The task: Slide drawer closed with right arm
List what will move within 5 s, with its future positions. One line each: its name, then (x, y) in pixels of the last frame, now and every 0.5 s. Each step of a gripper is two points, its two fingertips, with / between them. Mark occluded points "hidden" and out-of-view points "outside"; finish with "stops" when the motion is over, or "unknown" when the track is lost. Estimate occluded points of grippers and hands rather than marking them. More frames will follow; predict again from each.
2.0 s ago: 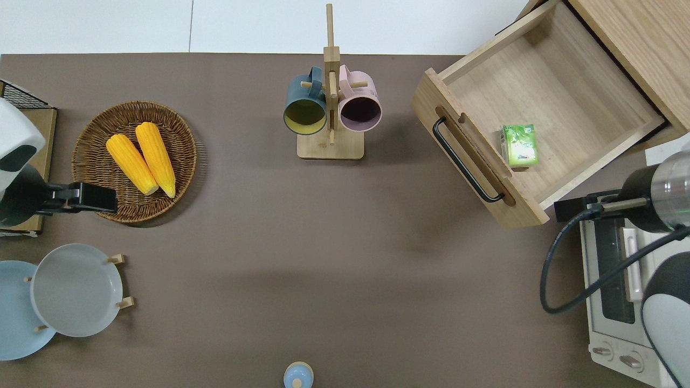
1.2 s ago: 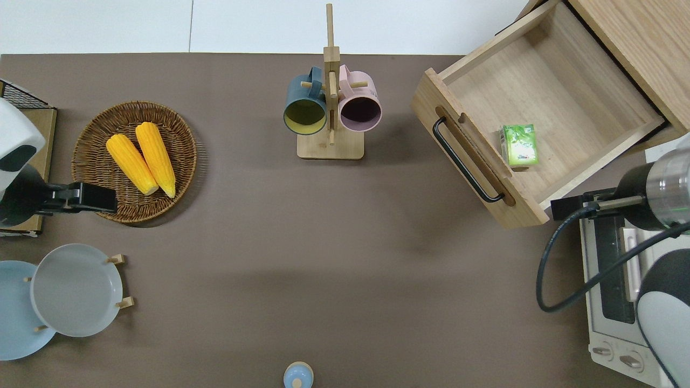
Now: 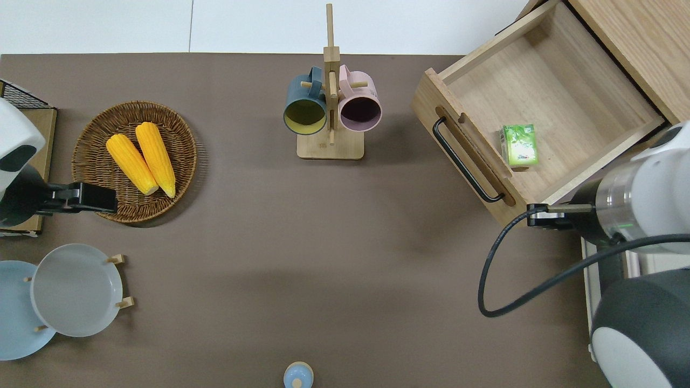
wooden drawer with black handle: (537, 116) (537, 116) (537, 116) (537, 116) (537, 116) (537, 116) (537, 116) (537, 116) (539, 115) (551, 107) (569, 93)
small green carton: (520, 145) (520, 145) (520, 145) (520, 145) (520, 145) (520, 145) (520, 145) hidden hidden hidden (554, 122)
robot's right gripper: (543, 222)/(543, 222) (494, 238)/(494, 238) (438, 244)/(438, 244) (410, 236)/(410, 236) (405, 234)/(405, 234) (409, 228)/(408, 228) (429, 209)/(429, 209) (442, 193)/(441, 193) (447, 186)/(446, 186) (459, 176)/(458, 176) (480, 159)/(480, 159)

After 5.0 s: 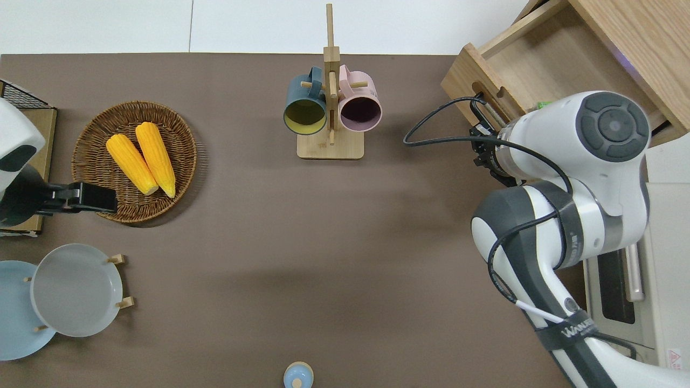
wooden drawer with black handle: (569, 93) (588, 79) (607, 66) (625, 52) (634, 46) stops
small green carton: (554, 122) (575, 107) (595, 92) (615, 78) hidden hidden hidden hidden hidden hidden hidden
robot's right gripper: (480, 159)/(480, 159) (502, 151)/(502, 151) (531, 137)/(530, 136) (552, 124)/(552, 124) (568, 112)/(568, 112) (566, 111)/(566, 111) (559, 110)/(558, 110) (549, 131)/(549, 130) (566, 153)/(565, 153) (579, 195)/(563, 192) (609, 212)/(555, 209)

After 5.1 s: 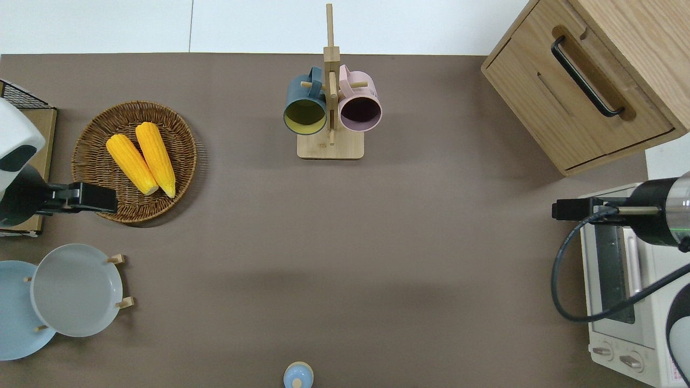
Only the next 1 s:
robot's right gripper: (611, 213)/(556, 211) (609, 213)/(554, 212) (632, 211)/(572, 210)

